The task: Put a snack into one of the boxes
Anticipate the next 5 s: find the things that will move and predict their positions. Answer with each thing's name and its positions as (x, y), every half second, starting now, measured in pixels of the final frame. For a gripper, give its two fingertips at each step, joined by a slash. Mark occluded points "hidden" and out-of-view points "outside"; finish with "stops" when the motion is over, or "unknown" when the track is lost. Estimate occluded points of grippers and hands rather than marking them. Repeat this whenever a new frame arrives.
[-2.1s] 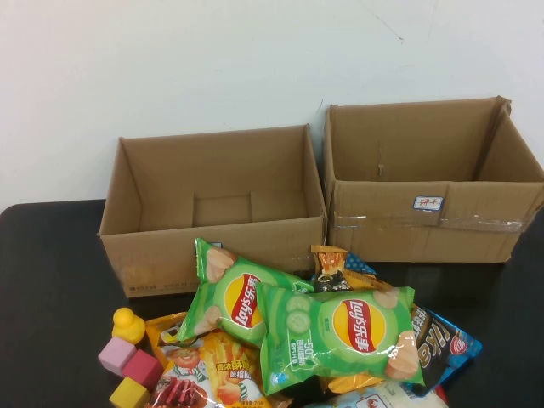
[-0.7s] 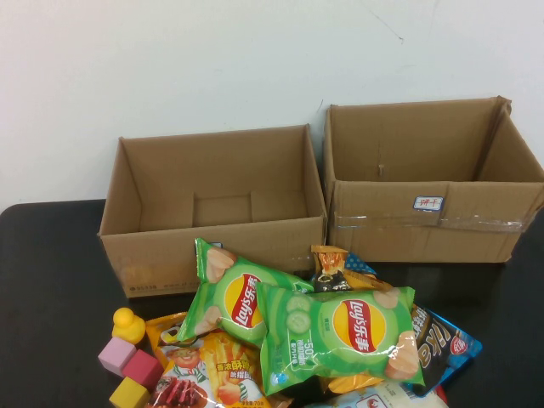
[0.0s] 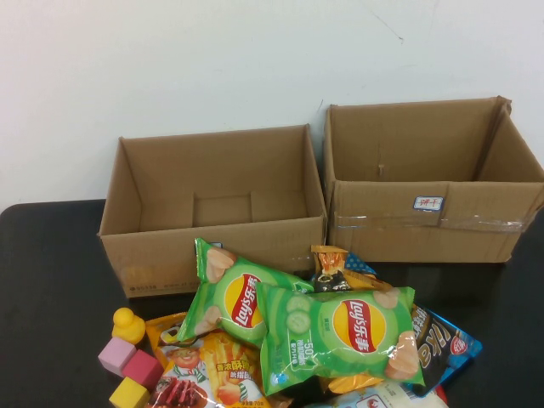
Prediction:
green Lay's chip bag: (338, 335) (338, 335) (338, 335) (338, 335) (338, 335) (339, 338) (343, 338) (319, 269) (231, 90) (221, 180) (218, 207)
robot's left gripper: outside outside outside (14, 390)/(14, 390) (37, 393)/(37, 393) (38, 388)/(38, 388) (37, 381)/(37, 381) (38, 381)/(38, 381) (37, 376)/(37, 376) (37, 376)/(37, 376) (61, 371)/(61, 371)
robot's right gripper: outside outside outside (475, 335)/(487, 317) (340, 372)/(348, 323) (323, 362)/(324, 316) (322, 345)/(322, 334) (306, 280)/(305, 269) (235, 73)/(244, 65) (204, 145)/(225, 129) (189, 115)/(193, 111)

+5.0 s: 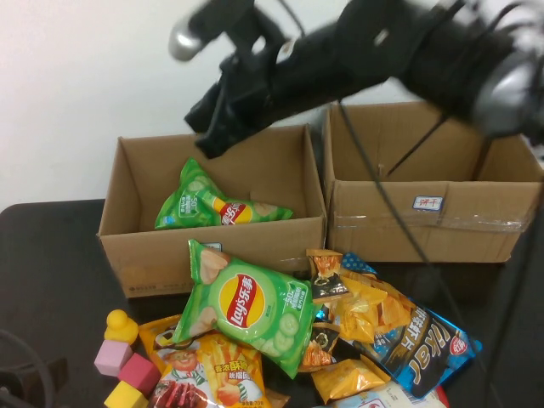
green Lay's chip bag: (245, 304) (245, 304) (245, 304) (245, 304) (245, 303) (246, 300) (246, 299) (246, 296) (249, 294) (249, 298) (249, 300)
yellow potato snack bag with chef picture: (205, 372) (205, 372) (205, 372) (205, 372) (205, 369) (206, 361) (205, 358) (205, 353) (210, 350) (215, 358) (218, 362)
yellow rubber duck: (122, 328) (122, 328) (122, 328) (122, 328) (118, 328) (110, 329) (110, 329) (110, 329) hidden hidden hidden
robot's left gripper: (61, 371)/(61, 371) (95, 400)/(95, 400) outside outside outside outside outside outside outside (320, 362)/(320, 362) (329, 350)/(331, 352)
robot's right gripper: (189, 115)/(193, 111) (336, 136)/(336, 136) (475, 164)/(475, 163) outside outside outside outside outside outside outside outside

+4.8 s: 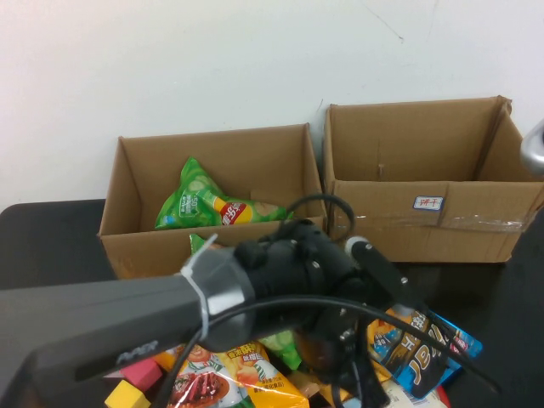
green Lay's chip bag: (249, 300) (249, 300) (249, 300) (249, 300) (249, 300) (254, 291) (262, 273) (269, 253) (276, 241) (263, 259) (222, 301)
yellow potato snack bag with chef picture: (218, 362) (218, 362) (218, 362) (218, 362) (218, 362) (224, 358) (234, 334) (234, 282) (224, 238) (217, 195) (240, 134)
small orange and black snack packet: hidden hidden (329, 274) (329, 274) (329, 274) (331, 272) (334, 267) (334, 269) (330, 281) (317, 304) (297, 322)
robot's left gripper: (337, 375)/(337, 376) (252, 343)/(285, 364) (212, 354)/(255, 376) (172, 389)/(222, 400) (179, 396)/(227, 397) outside (216, 352)/(217, 352) (226, 287)/(227, 288) (223, 214)/(225, 215) (192, 190)/(193, 190) (187, 125)/(189, 125)

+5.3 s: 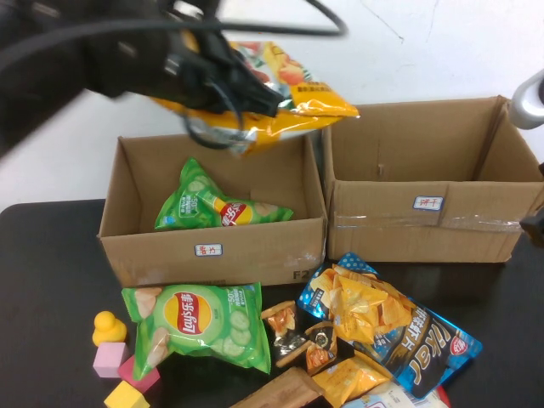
yellow potato snack bag with chef picture: (253, 98) (258, 167) (248, 187) (248, 187) (245, 186) (235, 184) (214, 187) (186, 187) (178, 176) stops
robot's left gripper: (238, 90)/(239, 90) (183, 129)/(223, 137) (197, 128)/(198, 128) (246, 143)/(246, 143) (295, 178)/(295, 178) (277, 129)/(278, 129) (283, 141)/(283, 141) (199, 193)/(199, 193) (204, 69)/(205, 69) outside outside
robot's right gripper: (542, 169)/(542, 169) outside outside outside outside outside outside outside outside outside outside

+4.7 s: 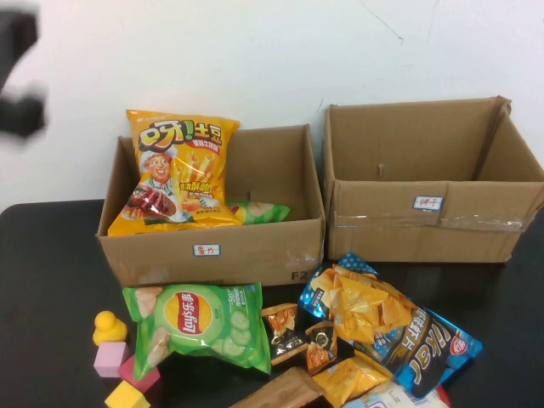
robot's left gripper: (24, 25)/(24, 25) (5, 240)/(5, 240) (62, 347)/(62, 347) outside outside outside stops

